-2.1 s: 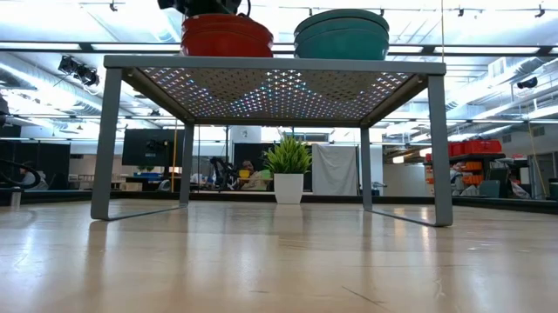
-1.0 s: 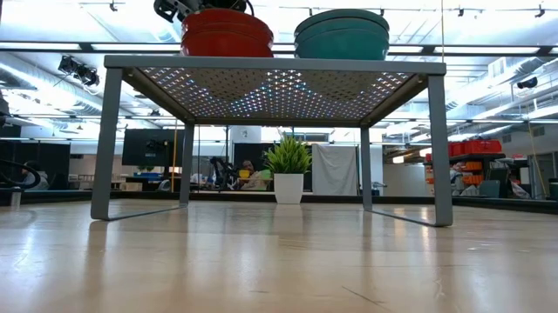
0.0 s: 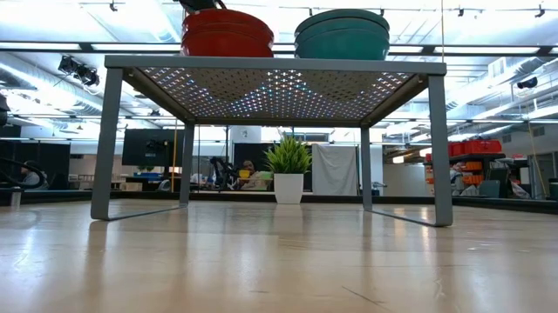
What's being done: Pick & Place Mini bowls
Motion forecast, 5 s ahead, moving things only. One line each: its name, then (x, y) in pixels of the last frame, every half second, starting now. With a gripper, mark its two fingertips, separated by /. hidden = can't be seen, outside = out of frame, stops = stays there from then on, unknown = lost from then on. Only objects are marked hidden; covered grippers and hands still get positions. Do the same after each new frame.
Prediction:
robot's left gripper: (213, 10)/(213, 10) (209, 11)/(209, 11) (195, 11)/(195, 11) (190, 25)/(190, 25) (193, 28)/(193, 28) (190, 31)/(190, 31) (195, 21)/(195, 21) (180, 12)/(180, 12) (191, 7)/(191, 7) outside (202, 18)/(202, 18)

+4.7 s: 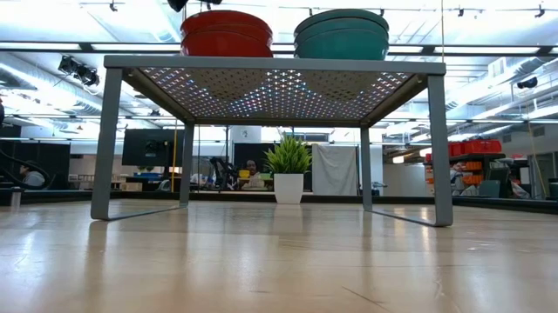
robot's left gripper: outside (191, 28)/(191, 28) outside outside (271, 12)/(271, 12) (273, 24)/(273, 24) (280, 32)/(280, 32) (278, 40)/(278, 40) (281, 38)/(281, 37) (258, 10)/(258, 10) outside

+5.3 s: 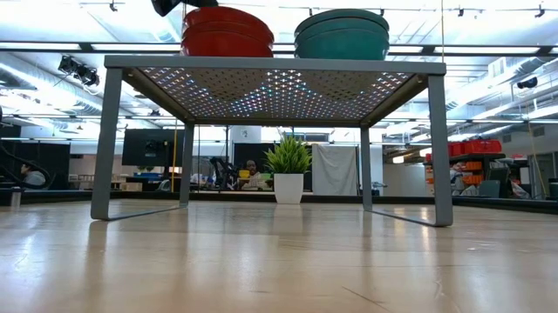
robot's left gripper: (215, 6)/(215, 6) (208, 12)/(208, 12) (208, 15)/(208, 15) (195, 8)/(195, 8) (194, 20)/(194, 20) (171, 27)/(171, 27) (159, 23)/(159, 23) (149, 12)/(149, 12) (153, 14)/(153, 14) (156, 28)/(156, 28) (150, 36)/(150, 36)

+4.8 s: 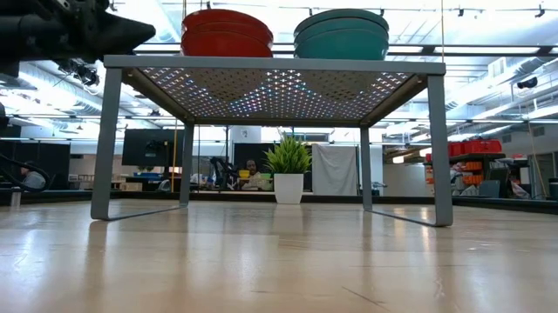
robot's left gripper: (153, 27)/(153, 27) (147, 50)/(147, 50) (142, 58)/(142, 58) (134, 70)/(134, 70) (136, 72)/(136, 72) (138, 72)/(135, 70) (138, 66)/(136, 63) stops

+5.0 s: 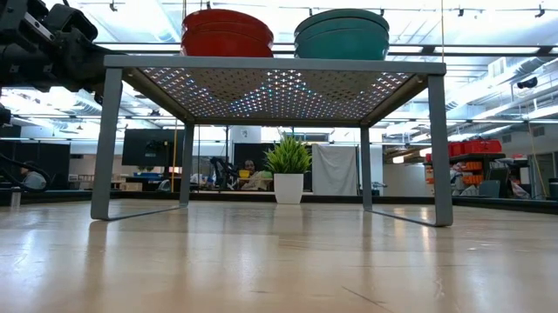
robot's right gripper: outside outside outside outside outside (442, 0)/(439, 3) (447, 18)/(444, 21) (451, 35)/(448, 38) (446, 58)/(443, 60) (438, 79)/(436, 80) (438, 78)/(436, 80)

